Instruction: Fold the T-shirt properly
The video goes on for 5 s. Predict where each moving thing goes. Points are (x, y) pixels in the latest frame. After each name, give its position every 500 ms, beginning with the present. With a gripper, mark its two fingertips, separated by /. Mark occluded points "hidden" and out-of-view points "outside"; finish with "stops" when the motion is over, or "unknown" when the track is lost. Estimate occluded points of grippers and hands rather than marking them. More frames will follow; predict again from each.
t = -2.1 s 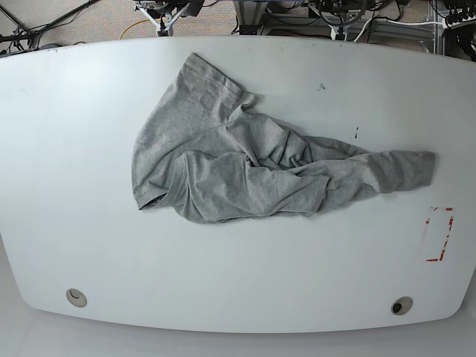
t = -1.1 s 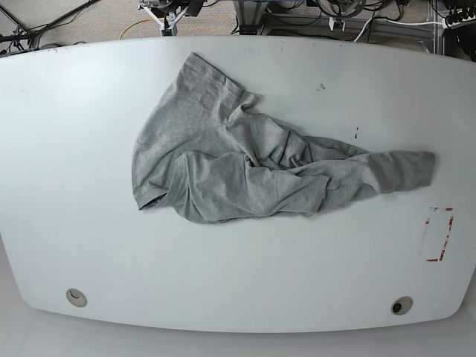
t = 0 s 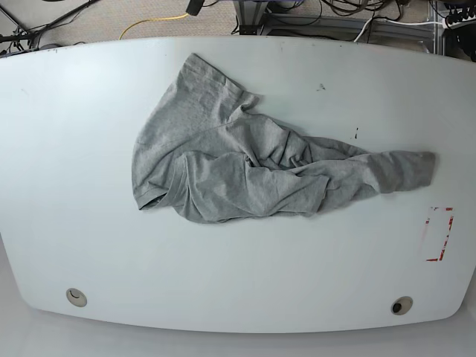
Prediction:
grey T-shirt: (254, 158) (254, 158) (254, 158) (254, 158) (254, 158) (254, 158) (254, 158) (255, 157) (254, 154) (251, 149) (248, 146)
robot's left gripper: outside (391, 12)/(363, 6) (418, 25)/(390, 25) (427, 39)/(388, 41) (433, 58)/(394, 62) (437, 85)/(398, 90) (446, 115)/(405, 122) (433, 129)/(394, 135) (397, 154)/(358, 152) (371, 153)/(334, 149) (355, 163)/(347, 163)
robot's right gripper: outside outside (142, 50)/(125, 51) (169, 93)/(142, 98) (153, 151)/(125, 155) (132, 167)/(110, 163) (146, 163)/(126, 158) (156, 157)/(150, 155) (147, 151)/(146, 151) (147, 146)/(146, 146) (145, 140)/(144, 140)

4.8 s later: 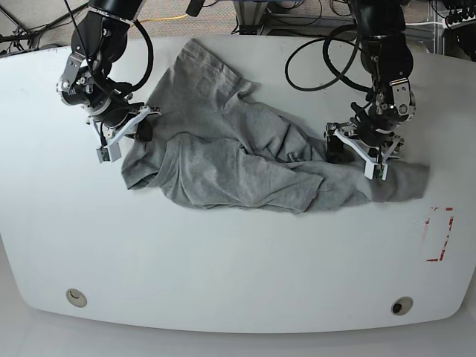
grey T-shirt: (249, 147) (248, 145) (249, 144) (277, 145) (293, 125) (294, 125) (295, 124) (294, 124) (293, 124) (278, 120) (260, 115)
robot's left gripper: (367, 163)/(333, 160) (354, 157)/(353, 157) (385, 184)/(384, 183) (422, 120)/(421, 119) (439, 100)/(410, 85) (444, 90)/(417, 81) (436, 85)/(411, 79) (423, 86)/(399, 80) (409, 84)/(408, 84) (419, 104)/(418, 104) (442, 142)/(441, 142)
robot's right gripper: (147, 141)/(146, 141) (142, 147)/(141, 147) (137, 157)/(136, 157) (139, 155)/(138, 155) (140, 154)/(139, 155) (141, 151)/(140, 151) (144, 147)/(143, 147) (143, 146)/(142, 146) (143, 144)/(142, 145) (143, 114)/(142, 114) (114, 114)/(113, 114)

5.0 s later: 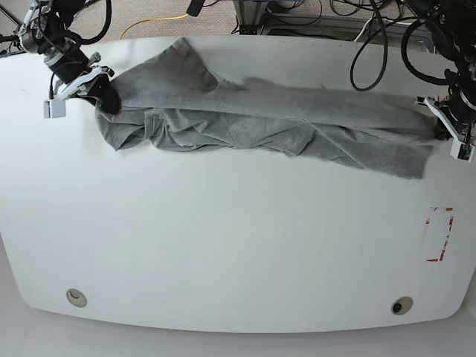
grey T-shirt: (260, 115) (255, 156) (262, 199) (271, 251) (277, 308) (268, 316) (245, 251) (248, 201) (254, 177) (256, 155) (258, 147)
robot's left gripper: (442, 142)/(441, 142) (427, 193)/(427, 193) (419, 252)/(419, 251) (435, 327)/(434, 326) outside outside (432, 262)/(432, 262) (419, 182)/(418, 182) (417, 127)/(416, 126) (428, 86)/(427, 86) (442, 87)/(414, 77)
robot's right gripper: (114, 114)/(113, 114) (95, 173)/(94, 173) (93, 226)/(93, 226) (84, 311)/(83, 311) outside outside (73, 264)/(73, 264) (93, 193)/(92, 193) (106, 138)/(105, 138) (112, 98)/(111, 98) (122, 107)/(99, 108)

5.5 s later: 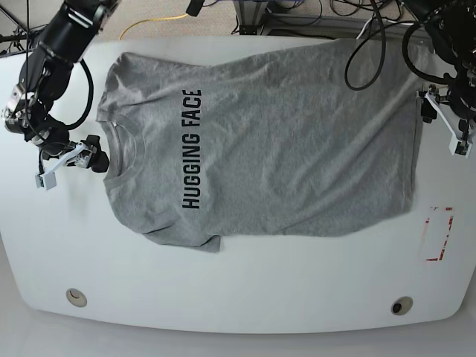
grey T-shirt: (260, 144) (260, 144) (260, 144) (260, 144) (260, 144) (260, 144) (257, 145) (259, 190) (263, 284) (267, 295) (252, 242)
robot's left gripper: (458, 136)/(428, 129) (468, 163)/(436, 160) (469, 162)/(438, 159) (451, 177)/(422, 177) (434, 198)/(410, 205) (416, 202)/(394, 208) (389, 207)/(388, 207) (413, 255)/(412, 255) (457, 345)/(455, 345) outside (426, 255)/(424, 254)
robot's right gripper: (102, 175)/(78, 169) (107, 218)/(83, 212) (129, 220)/(106, 213) (144, 220)/(131, 217) (140, 216)/(135, 215) (140, 216)/(135, 214) (124, 218)/(124, 218) (104, 254)/(103, 254) (57, 330)/(56, 330) outside (73, 239)/(73, 239)

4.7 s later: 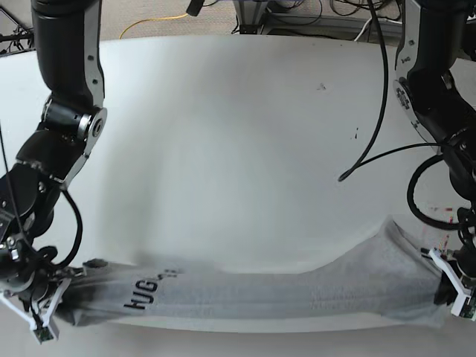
grey T-shirt: (268, 290) (242, 210) (248, 181) (250, 167) (251, 157) (251, 152) (251, 152) (252, 152) (255, 143) (261, 128) (261, 127)
robot's left gripper: (448, 317)/(446, 317) (415, 216)/(413, 215) (407, 144)/(405, 143) (411, 118)/(406, 115) (451, 122)/(422, 110) (426, 124)/(403, 115) (426, 133)/(402, 124) (413, 124)/(390, 115) (423, 118)/(402, 111) (427, 94)/(405, 84) (439, 136)/(416, 126)
robot's right gripper: (50, 314)/(50, 314) (86, 202)/(85, 202) (88, 143)/(88, 143) (99, 109)/(89, 111) (86, 101)/(56, 104) (106, 114)/(77, 118) (135, 117)/(106, 122) (139, 118)/(112, 120) (129, 111)/(116, 111) (125, 84)/(112, 86) (127, 123)/(93, 130)

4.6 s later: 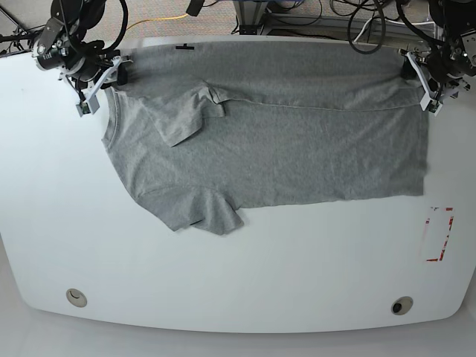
grey T-shirt: (261, 127) (261, 127) (261, 127) (261, 127) (261, 127) (261, 127) (261, 127) (261, 129) (258, 132) (257, 122) (257, 108)
robot's left gripper: (428, 94)/(406, 84) (441, 140)/(417, 129) (441, 150)/(417, 141) (440, 150)/(416, 140) (445, 179)/(422, 178) (450, 186)/(420, 199) (439, 188)/(410, 200) (409, 200)/(408, 200) (408, 222)/(407, 222) (411, 197)/(410, 197) (421, 156)/(421, 156)
robot's right gripper: (123, 85)/(110, 87) (127, 132)/(95, 137) (133, 196)/(107, 197) (147, 212)/(125, 210) (177, 214)/(155, 212) (170, 208)/(167, 208) (169, 207)/(167, 207) (158, 216)/(156, 216) (141, 220)/(140, 220) (114, 192)/(113, 192) (128, 141)/(127, 141)

